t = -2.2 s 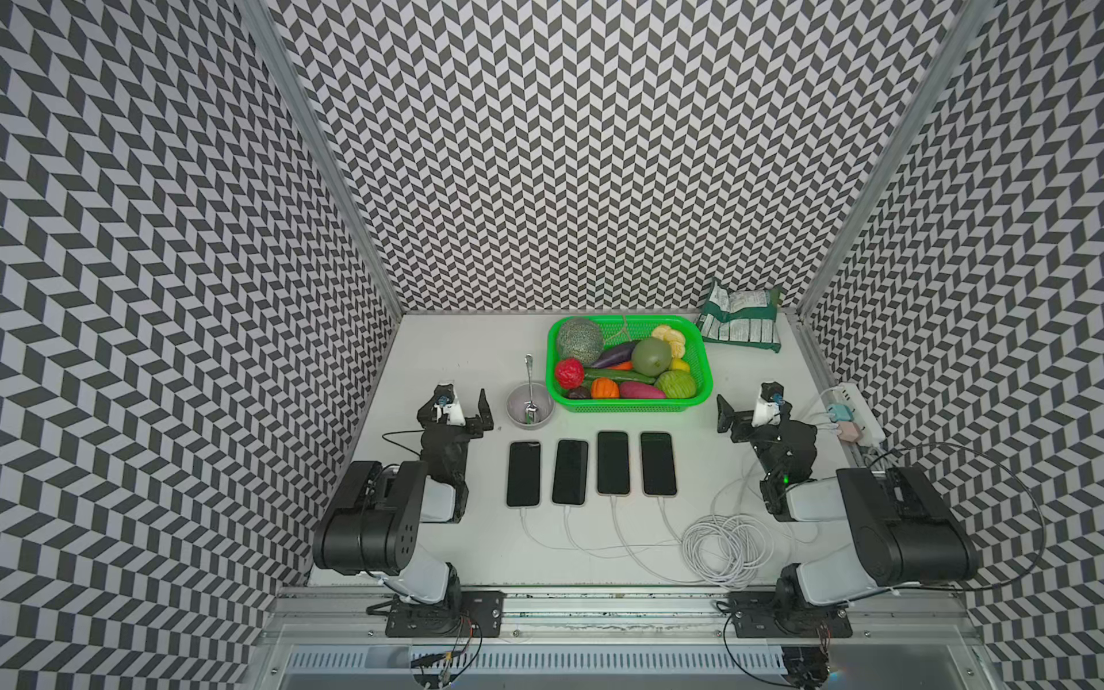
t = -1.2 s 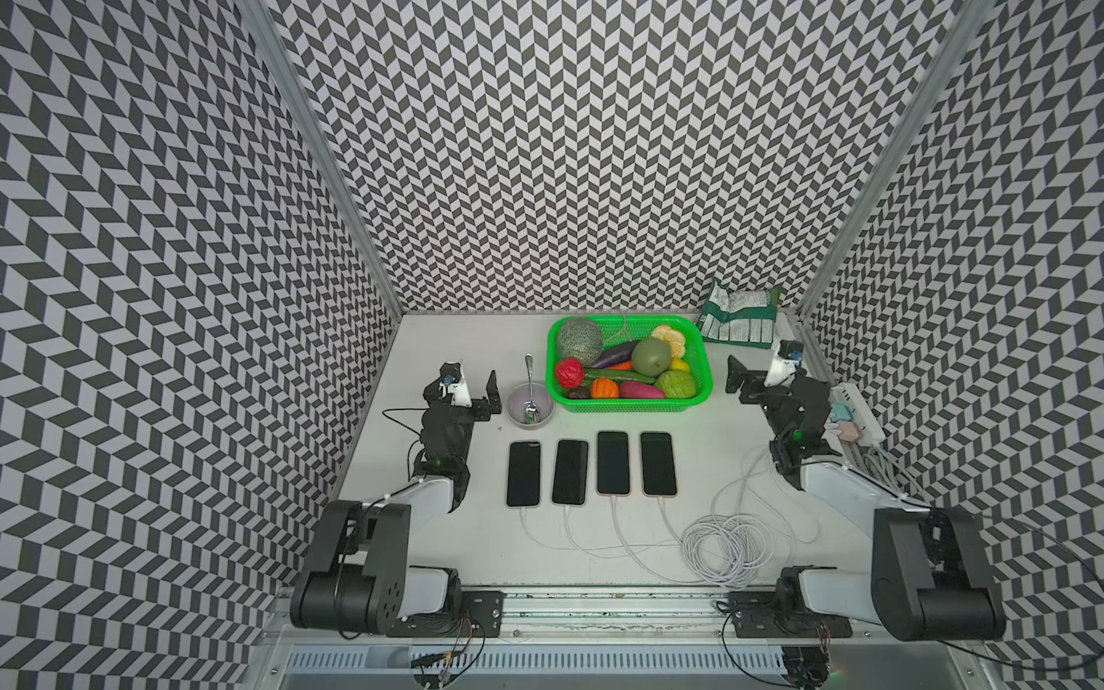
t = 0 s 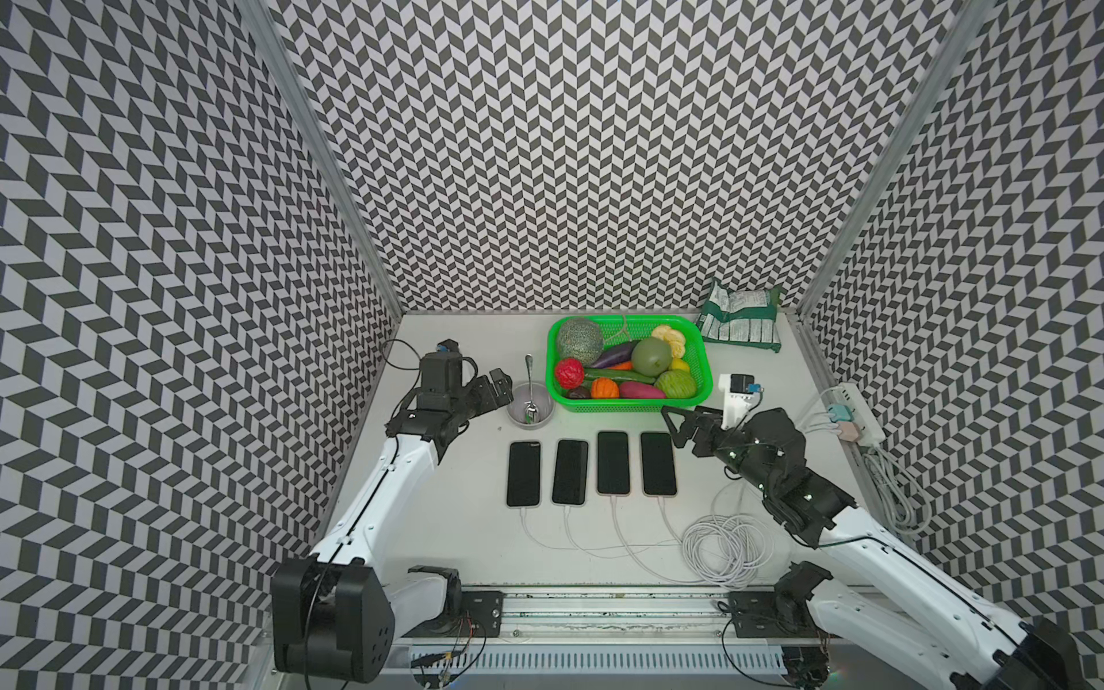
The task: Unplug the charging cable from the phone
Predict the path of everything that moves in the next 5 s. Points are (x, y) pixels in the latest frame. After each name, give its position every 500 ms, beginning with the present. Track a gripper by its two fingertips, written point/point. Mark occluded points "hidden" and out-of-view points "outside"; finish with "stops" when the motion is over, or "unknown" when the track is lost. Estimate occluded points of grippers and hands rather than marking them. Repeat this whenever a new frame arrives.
robot's left gripper: (470, 396)/(508, 381) (481, 411)/(522, 403) (490, 435)/(533, 434) (499, 455)/(541, 459) (502, 458)/(543, 461) (507, 457)/(547, 460) (512, 456)/(544, 457) (512, 456)/(544, 457) (510, 454)/(542, 455) (513, 441)/(545, 443) (516, 439)/(548, 441)
robot's right gripper: (662, 409)/(694, 410) (595, 456)/(631, 444) (575, 478)/(612, 460) (572, 477)/(609, 460) (572, 479)/(609, 462) (574, 481)/(611, 465) (577, 479)/(614, 462) (578, 478)/(615, 462) (576, 479)/(611, 464) (560, 498)/(587, 479) (547, 520)/(567, 503)

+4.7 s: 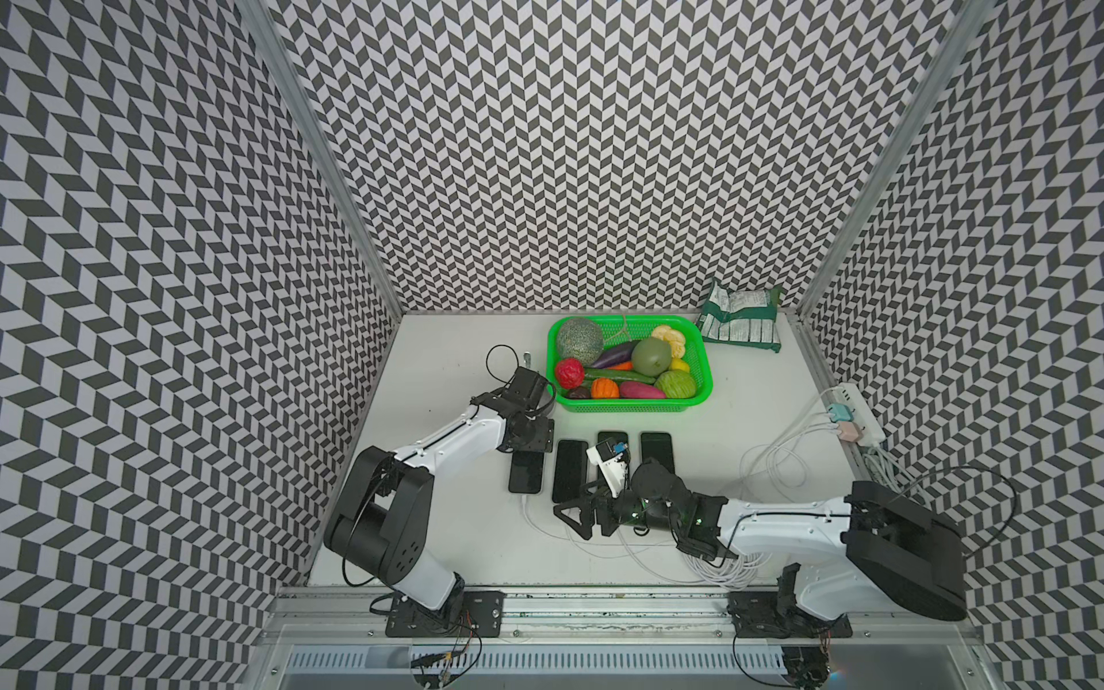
robot's right gripper: (554, 511)/(578, 492) (543, 526)/(562, 510) (528, 526)/(546, 515) (517, 519)/(534, 510) (516, 517)/(531, 511) (521, 516)/(526, 514) (522, 518)/(524, 518) (517, 527)/(525, 523) (532, 530)/(547, 521) (555, 520)/(571, 504) (575, 509)/(593, 490)

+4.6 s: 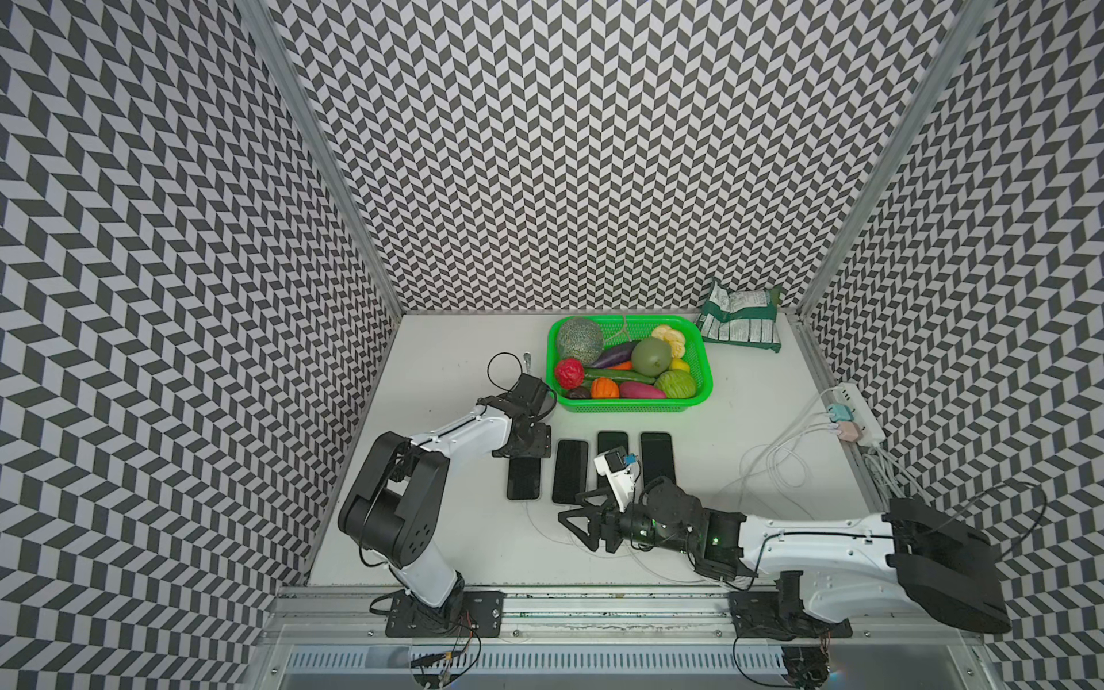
robot's left gripper: (511, 448)/(543, 448) (509, 452)/(541, 452) (505, 449)/(546, 449) (516, 441)/(558, 442) (555, 437)/(597, 443) (558, 450)/(599, 457) (552, 457)/(591, 463) stops
robot's right gripper: (559, 517)/(576, 500) (578, 507)/(596, 488) (594, 494)/(615, 474) (609, 480)/(635, 460) (626, 463)/(655, 449) (634, 469)/(663, 459) (633, 473)/(661, 462) (630, 474)/(658, 464) (626, 475)/(655, 464) (624, 469)/(652, 457) (621, 452)/(647, 437)

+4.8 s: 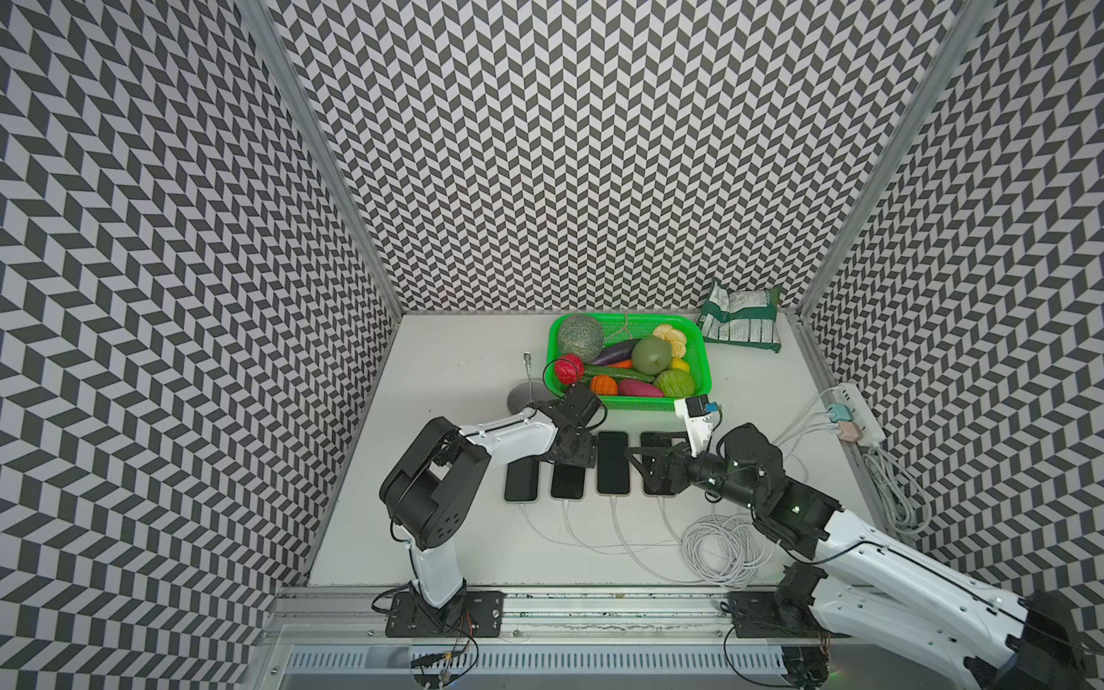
black smartphone: (569, 466) (570, 463) (572, 461) (573, 459) (574, 454) (574, 452) (573, 448) stops
robot's left gripper: (556, 453)/(588, 457) (557, 454)/(589, 457) (559, 447)/(591, 451) (559, 443)/(591, 447) (561, 438)/(594, 442) (561, 436)/(595, 440) (560, 434)/(593, 438) (561, 433)/(595, 437) stops
robot's right gripper: (626, 451)/(654, 438) (615, 476)/(640, 465) (611, 488)/(631, 480) (593, 505)/(610, 497) (573, 516)/(588, 509) (563, 514)/(578, 509) (563, 511)/(574, 508) (567, 509)/(569, 508) (566, 510)/(567, 510) (565, 514)/(566, 513) (564, 519)/(566, 518)

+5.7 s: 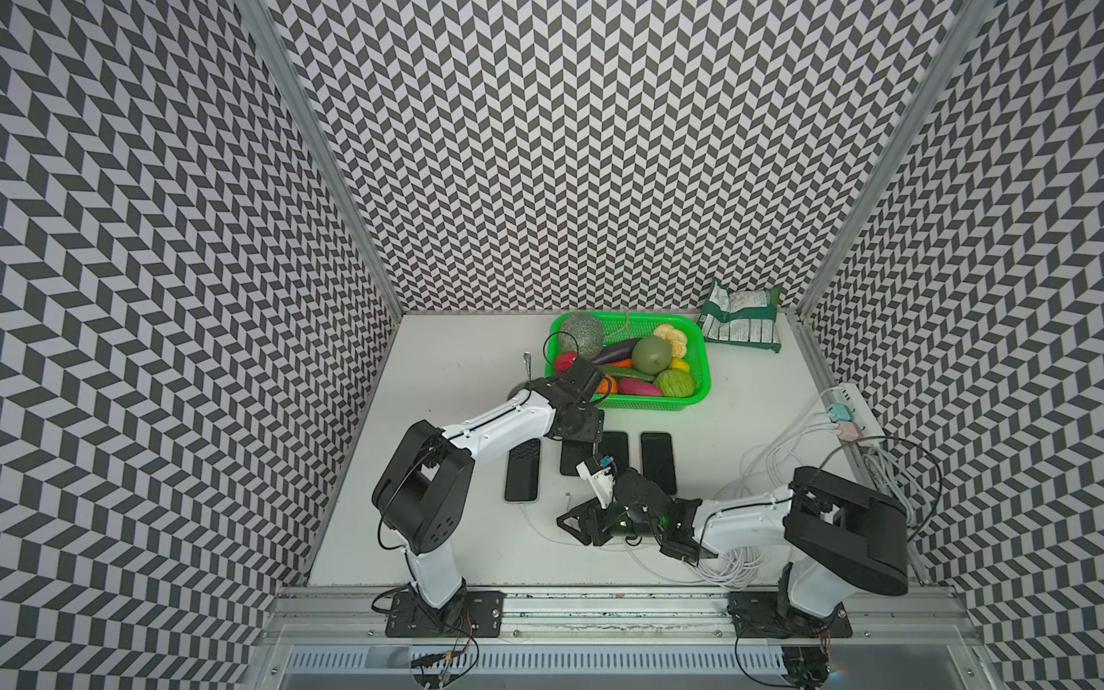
robot's left gripper: (564, 428)/(597, 431) (561, 429)/(594, 433) (559, 434)/(590, 438) (560, 432)/(591, 436) (558, 432)/(598, 435) (572, 429)/(613, 434) (597, 439)/(639, 448) (600, 445)/(641, 455) stops
robot's right gripper: (557, 523)/(570, 515) (576, 513)/(596, 500) (611, 512)/(636, 495) (624, 511)/(653, 494) (631, 504)/(663, 489) (639, 489)/(673, 478) (646, 479)/(680, 472) stops

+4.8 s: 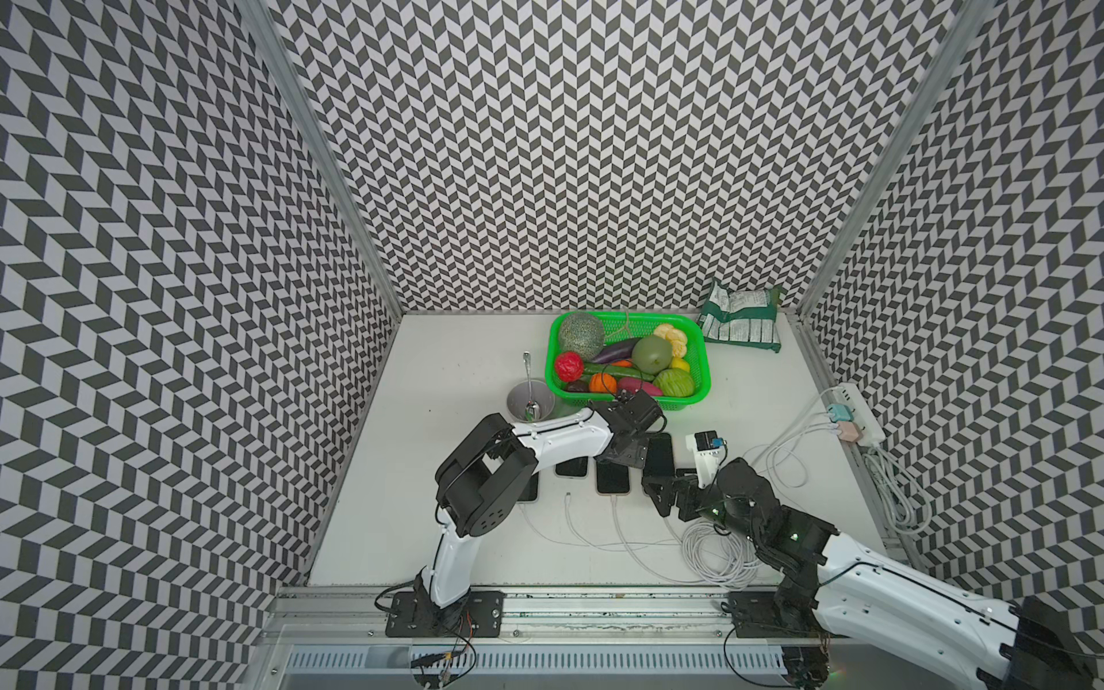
robot's left gripper: (593, 445)/(633, 454) (598, 449)/(636, 458) (602, 449)/(634, 456) (600, 449)/(633, 456) (604, 437)/(638, 442) (605, 425)/(638, 428) stops
robot's right gripper: (643, 480)/(676, 472) (643, 480)/(676, 473) (643, 480)/(676, 473) (640, 481)/(673, 474) (632, 490)/(662, 481) (621, 505)/(645, 496) (617, 509)/(632, 504) (619, 507)/(625, 506) (617, 508)/(620, 507) stops

